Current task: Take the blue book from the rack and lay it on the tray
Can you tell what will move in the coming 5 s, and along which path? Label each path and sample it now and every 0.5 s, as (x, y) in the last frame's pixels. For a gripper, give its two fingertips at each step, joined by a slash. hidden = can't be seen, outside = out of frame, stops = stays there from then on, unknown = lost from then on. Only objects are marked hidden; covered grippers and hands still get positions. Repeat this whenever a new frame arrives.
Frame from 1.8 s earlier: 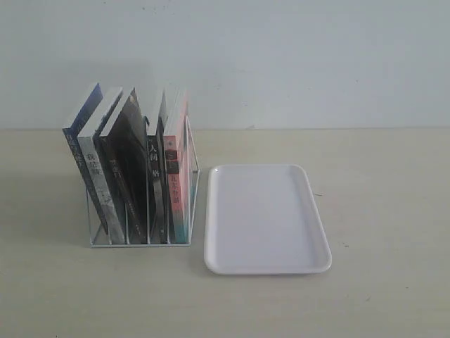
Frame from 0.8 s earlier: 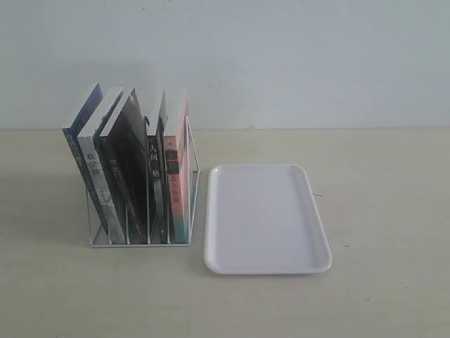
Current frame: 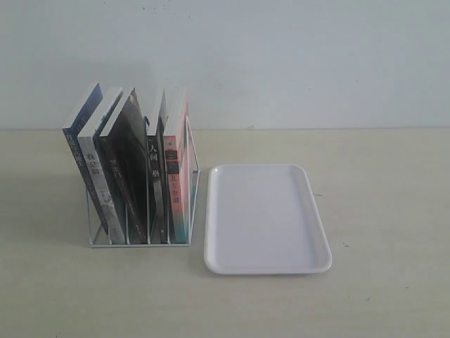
robot's right gripper: outside outside outside outside (343, 155)/(345, 154) (204, 96)/(206, 95) (170, 114)/(172, 113) (152, 100)/(183, 93) (164, 83)/(203, 82) (165, 129)/(201, 127) (173, 135)/(187, 135)

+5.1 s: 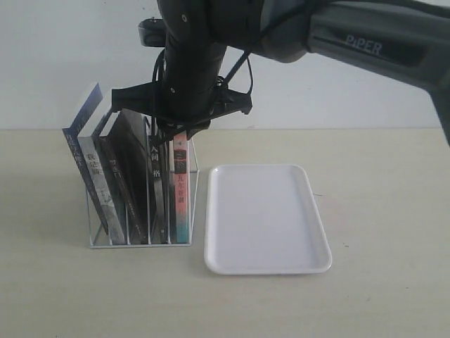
pink and teal book: (182, 165) (183, 166) (180, 124) (180, 122) (180, 121) (181, 121) (181, 138) (181, 160) stops
robot's right gripper: (173, 135)/(187, 135) (175, 131)/(189, 131) (171, 78)/(187, 79) (173, 75)/(188, 76) (173, 75)/(188, 76) (173, 75)/(189, 75) (173, 84)/(188, 84) (172, 125)/(186, 124) (161, 115)/(190, 113) (171, 54)/(171, 54) (36, 86)/(36, 86)

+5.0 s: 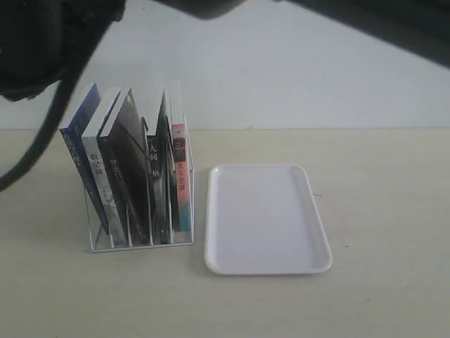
black book with white characters: (159, 166) (159, 166) (159, 166) (159, 166) (158, 147) (158, 132) (159, 132) (158, 150) (157, 165) stops
robot's right gripper: (36, 86)/(36, 86) (138, 105)/(151, 102) (133, 134)/(162, 129) (143, 144)/(171, 139) (153, 138)/(161, 137) (152, 77)/(162, 76) (153, 80)/(163, 79) (152, 103)/(161, 102) (137, 128)/(166, 124) (119, 71)/(159, 69) outside

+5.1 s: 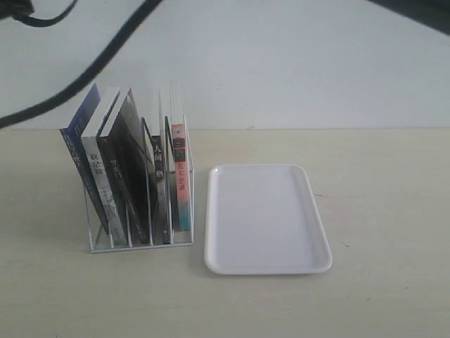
blue book with orange moon: (94, 158) (94, 158) (94, 158) (94, 158) (94, 158) (94, 158) (98, 158) (101, 158) (106, 159) (90, 138) (89, 137)
black book with white characters: (160, 166) (160, 166) (160, 166) (160, 166) (160, 166) (162, 166) (167, 166) (169, 166) (172, 166) (151, 167) (151, 167)
dark brown book: (129, 166) (129, 166) (129, 166) (129, 166) (129, 166) (131, 166) (141, 166) (144, 166) (146, 166) (129, 167) (129, 167)
grey and white book: (110, 165) (110, 165) (110, 165) (110, 165) (111, 165) (113, 165) (120, 165) (123, 165) (125, 165) (110, 167) (110, 167)
robot's right gripper: outside (20, 71)/(20, 71) (27, 98)/(67, 96) (35, 116)/(71, 114) (56, 120)/(90, 119) (51, 126)/(84, 126) (61, 127)/(93, 127) (67, 131)/(99, 131) (89, 133)/(100, 132) (72, 94)/(83, 94) (71, 93)/(82, 93)

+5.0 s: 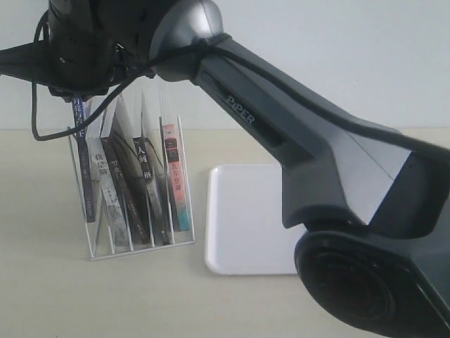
blue book with orange moon: (89, 137) (70, 58) (70, 7) (222, 3) (304, 23) (280, 80) (257, 137) (243, 176) (245, 189) (246, 202) (250, 208)
robot's right gripper: (71, 93)/(82, 93) outside outside outside outside (339, 78)/(345, 68) (257, 155)/(257, 145) (259, 178)/(260, 169) (258, 185)/(259, 176) (258, 223)/(266, 194) (271, 225)/(276, 209)

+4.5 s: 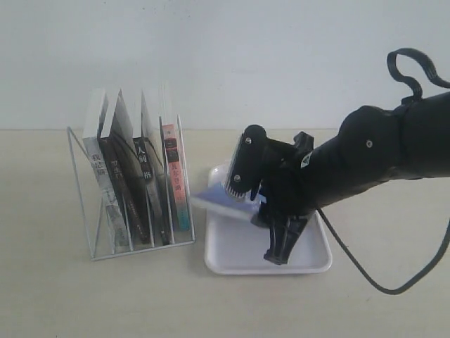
blue book with orange moon: (246, 202) (250, 208) (255, 215) (257, 218) stops
robot's right gripper: (258, 223)/(266, 194) (271, 225)/(276, 209) (271, 194)/(271, 194) (271, 193)/(271, 193) (270, 186)/(270, 186) (351, 100)/(351, 100) outside outside outside outside outside

